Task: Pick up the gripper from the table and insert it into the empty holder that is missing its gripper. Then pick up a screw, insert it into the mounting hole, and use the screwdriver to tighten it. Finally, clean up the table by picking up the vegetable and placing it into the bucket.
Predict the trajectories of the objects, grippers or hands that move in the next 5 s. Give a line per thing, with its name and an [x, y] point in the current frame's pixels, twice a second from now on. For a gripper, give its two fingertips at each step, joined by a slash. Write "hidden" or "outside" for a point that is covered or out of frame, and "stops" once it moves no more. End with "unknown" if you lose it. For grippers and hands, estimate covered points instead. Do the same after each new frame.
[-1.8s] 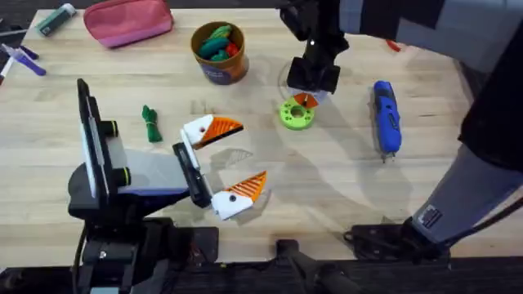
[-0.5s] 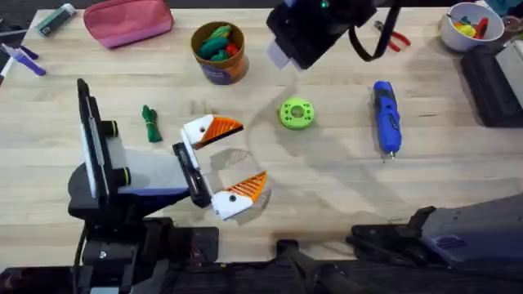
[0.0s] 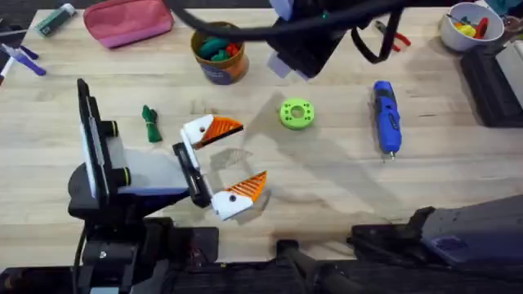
right gripper: [290, 60]/[293, 61] [257, 67]/[261, 69] [231, 100]/[235, 101] [226, 106]/[229, 108] [220, 112]/[223, 115] [215, 118]/[218, 120] [213, 120]/[215, 122] [211, 121]/[212, 125] [209, 124]/[211, 127] [208, 126]/[209, 129] [204, 127]/[206, 130]

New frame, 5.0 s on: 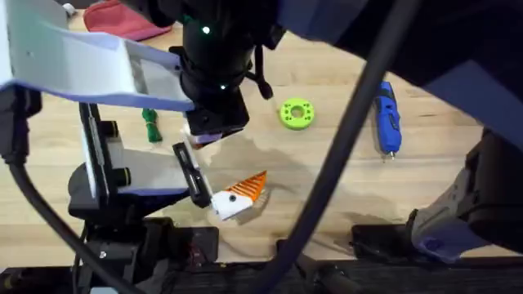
right gripper: [204, 127]/[206, 130] [204, 127]/[206, 130] [204, 127]/[206, 130] [204, 127]/[205, 130] [203, 127]/[205, 130] [203, 127]/[204, 131] [203, 127]/[204, 131] [202, 120]/[209, 140] [206, 104]/[217, 152] [233, 83]/[226, 129] [277, 46]/[249, 85]

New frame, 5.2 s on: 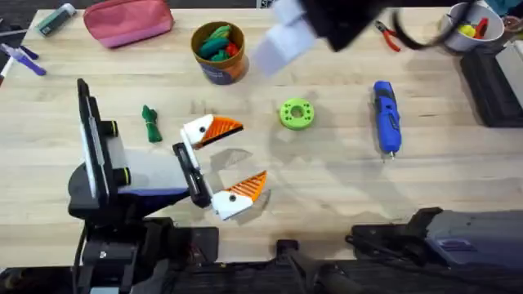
small black screw: [202, 129] [202, 129] [202, 129] [204, 134] [212, 152] stops
left gripper: [244, 127]/[266, 171] [244, 127]/[266, 171] [244, 127]/[266, 171] [245, 130]/[264, 166] [253, 145]/[255, 148] stops
right gripper: [295, 32]/[258, 67] [353, 58]/[331, 78] [400, 78]/[390, 87] [400, 78]/[390, 87] [400, 78]/[389, 87] [402, 81]/[386, 87] [431, 97]/[380, 91] [413, 105]/[368, 104] [405, 108]/[364, 109] [401, 111]/[360, 113] [398, 112]/[366, 113]

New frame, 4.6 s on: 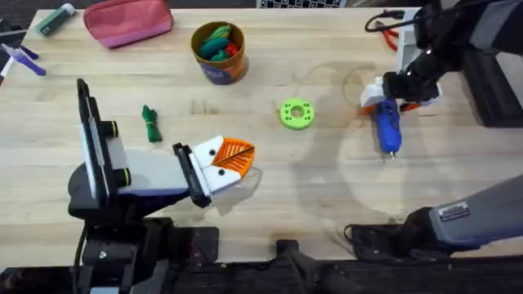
blue electric screwdriver: [387, 118] [386, 118] [386, 118] [389, 112] [392, 28] [339, 2] [283, 2] [248, 10] [235, 37] [221, 44] [207, 52]
right gripper: [400, 112]/[360, 114] [398, 112]/[367, 113] [395, 113]/[373, 111] [400, 107]/[377, 104] [406, 2]/[381, 2] outside outside outside [216, 0]/[212, 7] [202, 13]/[198, 24] [187, 27]/[184, 42]

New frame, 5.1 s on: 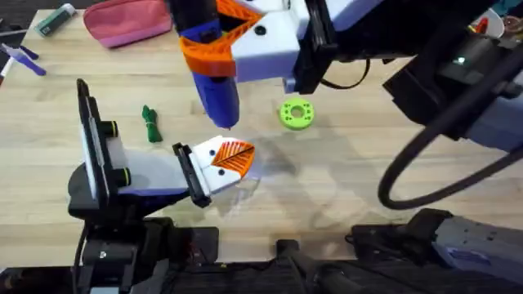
blue electric screwdriver: [204, 53] [179, 67] [168, 72] [164, 73] [163, 73] [163, 74] [163, 74] [164, 75] [163, 75] [160, 68] [191, 51]
right gripper: [185, 29]/[181, 45] [160, 57]/[158, 77] [152, 68]/[150, 87] [151, 69]/[147, 89] [150, 69]/[147, 89] [151, 72]/[148, 92] [151, 73]/[148, 92] [151, 74]/[148, 93] [150, 73]/[147, 93] [145, 64]/[142, 84] [166, 36]/[162, 53]

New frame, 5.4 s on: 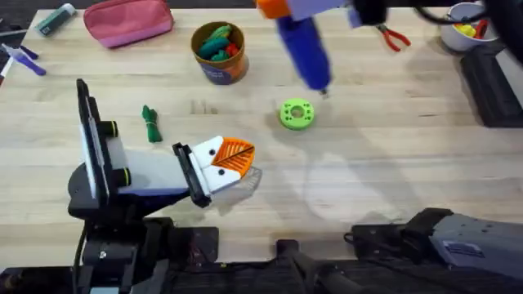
small black screw: [212, 152] [212, 152] [212, 152] [212, 152] [212, 152] [205, 137] [185, 125] [163, 106] hidden hidden hidden
blue electric screwdriver: [291, 24] [359, 57] [379, 85] [369, 100] [366, 104] stops
left gripper: [253, 145]/[255, 148] [253, 145]/[255, 148] [253, 145]/[255, 148] [253, 145]/[255, 148] [253, 145]/[255, 148] [246, 133]/[261, 160] [227, 119]/[257, 155] [204, 104]/[243, 127] [209, 98]/[230, 109] [194, 97]/[201, 97] [133, 112]/[163, 102]
right gripper: [262, 0]/[257, 4] [342, 28]/[327, 55] [367, 66]/[353, 91] [361, 86]/[350, 108] [360, 85]/[344, 112] [365, 45]/[337, 71] [385, 24]/[358, 40] [394, 71]/[378, 77] [396, 103]/[386, 106] [397, 107]/[387, 109] [397, 107]/[387, 109]

